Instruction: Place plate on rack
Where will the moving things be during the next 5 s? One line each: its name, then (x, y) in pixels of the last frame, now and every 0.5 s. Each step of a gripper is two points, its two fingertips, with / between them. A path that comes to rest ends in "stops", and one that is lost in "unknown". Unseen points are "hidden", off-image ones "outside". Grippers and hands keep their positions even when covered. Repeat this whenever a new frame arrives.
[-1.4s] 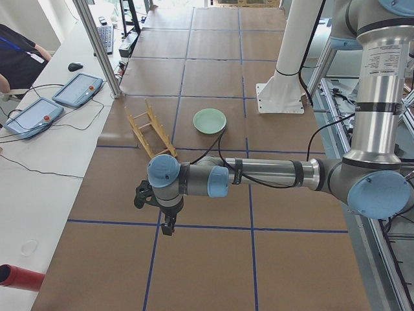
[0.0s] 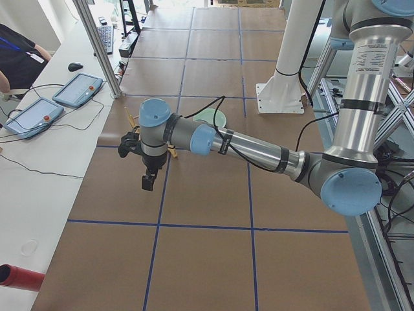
light green plate: (210, 121) (210, 121) (210, 121) (210, 121) (210, 121) (210, 121) (210, 121) (210, 121) (211, 120) (210, 116) (202, 103)
robot's left gripper: (150, 189)/(159, 169) (158, 150)/(165, 132) (175, 107)/(177, 93) (194, 100)/(193, 89) (206, 108)/(204, 98) (209, 114)/(207, 104) (210, 114)/(208, 106) (211, 116)/(210, 110) (211, 113)/(210, 111) (211, 109)/(211, 108) (208, 95)/(208, 95)

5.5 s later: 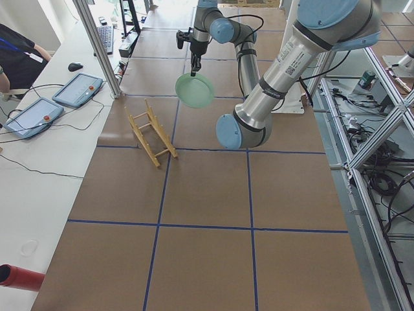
light green plate: (195, 90) (187, 81) (180, 73) (175, 78) (169, 84) (159, 86) (147, 88) (135, 91) (130, 93) (128, 96) (128, 99)
robot's left gripper: (192, 76)/(192, 76) (180, 62)/(180, 62) (181, 54)/(181, 53) (184, 55)/(184, 54) (179, 61)/(179, 60) (162, 68)/(162, 67) (146, 67)/(146, 67) (135, 71)/(135, 71) (130, 74)/(130, 74) (128, 78)/(128, 77) (128, 80)/(128, 80)

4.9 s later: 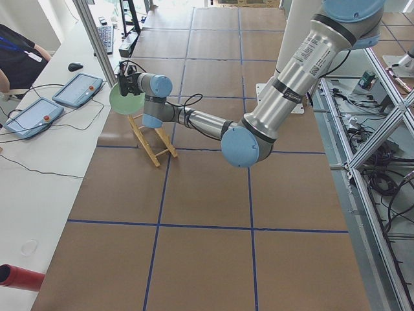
light green plate: (127, 98) (130, 101) (133, 104) (135, 106) stops
robot's left gripper: (127, 80)/(127, 79) (130, 83)/(130, 82) (134, 86)/(134, 86) (135, 90)/(135, 90) (137, 98)/(136, 87) (137, 101)/(136, 83) (142, 105)/(142, 86) (144, 126)/(149, 106) (146, 152)/(155, 134) (160, 189)/(167, 169) (178, 217)/(182, 196)

